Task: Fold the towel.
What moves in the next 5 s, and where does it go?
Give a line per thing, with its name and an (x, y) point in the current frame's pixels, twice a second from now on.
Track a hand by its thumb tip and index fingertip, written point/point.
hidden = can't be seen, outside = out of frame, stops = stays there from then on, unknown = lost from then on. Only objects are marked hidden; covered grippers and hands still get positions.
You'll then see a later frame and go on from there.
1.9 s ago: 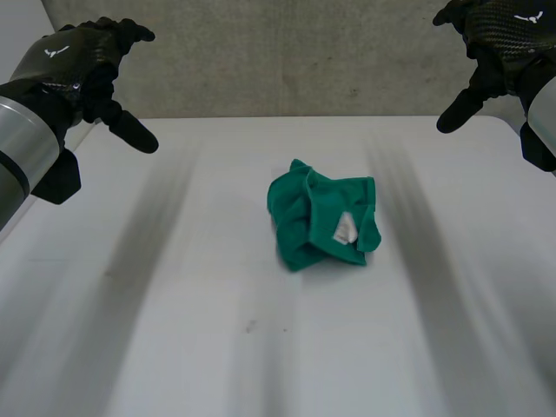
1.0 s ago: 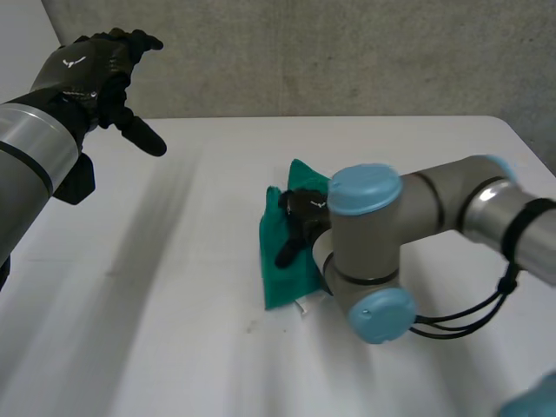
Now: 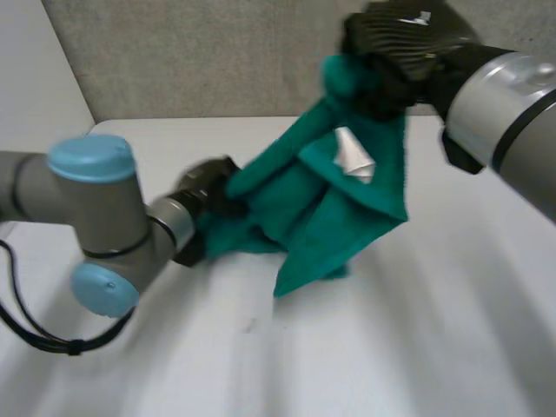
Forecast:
green towel: (314, 187) (286, 234) (278, 239) (274, 236) (276, 228) (288, 205) (291, 205) (283, 206) (264, 191) (244, 175) (222, 173)
left hand: (244, 209)/(238, 174) (226, 231)/(229, 201) (208, 245)/(211, 209) (189, 257)/(191, 213) (170, 244)/(172, 205) (134, 173)/(141, 148) (141, 178)/(148, 155) (163, 184)/(171, 161) (179, 143)/(188, 115) (194, 103)/(204, 69) (209, 84)/(222, 45)
right hand: (365, 106)/(347, 59) (380, 200)/(364, 170) (380, 230)/(359, 195) (376, 247)/(350, 204) (399, 227)/(376, 189) (472, 165)/(459, 133) (453, 149)/(440, 116) (407, 161)/(394, 126) (372, 205)/(358, 156) (336, 248)/(321, 185) (291, 267)/(278, 209)

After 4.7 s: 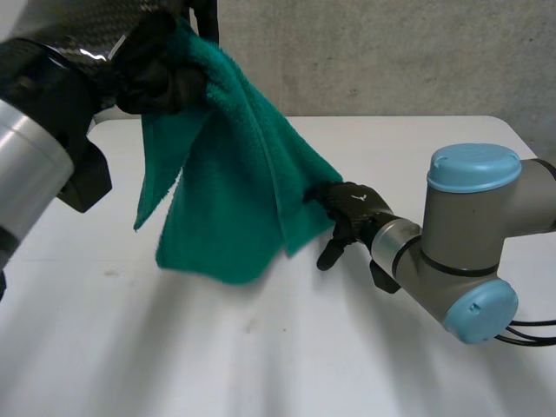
green towel: (236, 169) (212, 175) (203, 184) (238, 209) (285, 251) (301, 258) (309, 175) (298, 145) (290, 222) (294, 233) (294, 236)
left hand: (200, 87)/(211, 50) (215, 83)/(230, 41) (203, 72)/(218, 28) (169, 124)/(180, 87) (173, 235)/(182, 208) (180, 234)/(190, 208) (158, 169)/(167, 142) (148, 184)/(157, 151) (163, 274)/(177, 231) (147, 290)/(170, 233) (161, 292)/(187, 241)
right hand: (322, 265)/(307, 197) (270, 269)/(259, 216) (248, 256)/(244, 215) (322, 228)/(313, 189) (407, 243)/(375, 198) (396, 229)/(365, 178) (413, 124)/(393, 82) (443, 145)/(429, 115) (450, 247)/(436, 220) (460, 249)/(448, 223) (456, 254)/(444, 227)

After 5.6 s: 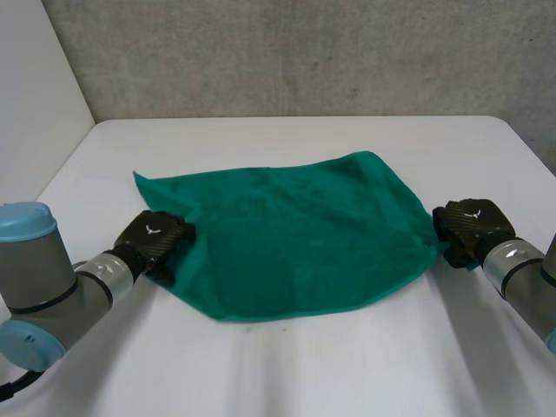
green towel: (294, 237) (292, 253) (290, 268) (286, 157) (285, 111) (301, 239) (317, 260) (316, 247) stops
left hand: (170, 281)/(192, 239) (138, 304)/(155, 266) (106, 328)/(119, 293) (72, 175)/(86, 152) (86, 111)/(99, 92) (133, 280)/(140, 249) (140, 276)/(149, 246) (164, 218)/(175, 188) (161, 203)/(173, 163) (157, 188)/(171, 137) (154, 234)/(168, 166)
right hand: (453, 262)/(440, 235) (474, 286)/(449, 253) (495, 310)/(458, 271) outside outside (479, 267)/(449, 229) (495, 262)/(464, 229) (463, 227)/(444, 197) (464, 235)/(442, 191) (465, 243)/(441, 186) (489, 266)/(463, 203)

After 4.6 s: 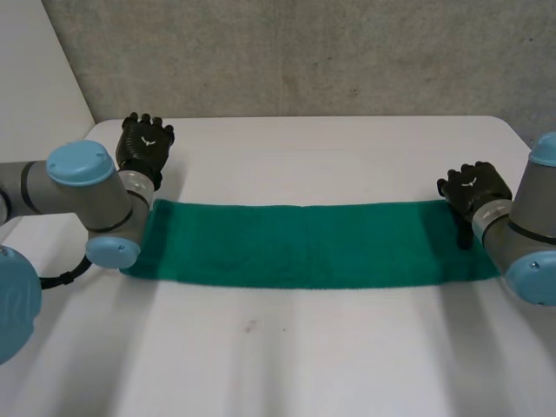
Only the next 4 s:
green towel: (313, 244) (313, 244) (372, 249) (338, 254) (325, 256) (326, 256) (300, 256) (282, 257) (281, 262)
left hand: (156, 185)/(171, 132) (153, 246)/(168, 175) (149, 260)/(164, 185) (151, 261)/(167, 183) (195, 262)/(218, 183) (228, 277)/(253, 201) (200, 269)/(218, 192) (257, 249)/(270, 173) (227, 273)/(240, 199)
right hand: (465, 244)/(440, 185) (495, 272)/(468, 208) (554, 254)/(554, 228) (343, 266)/(328, 241) (348, 282)/(319, 232) (415, 270)/(391, 219) (327, 273)/(295, 215) (319, 255)/(295, 182) (339, 243)/(320, 175)

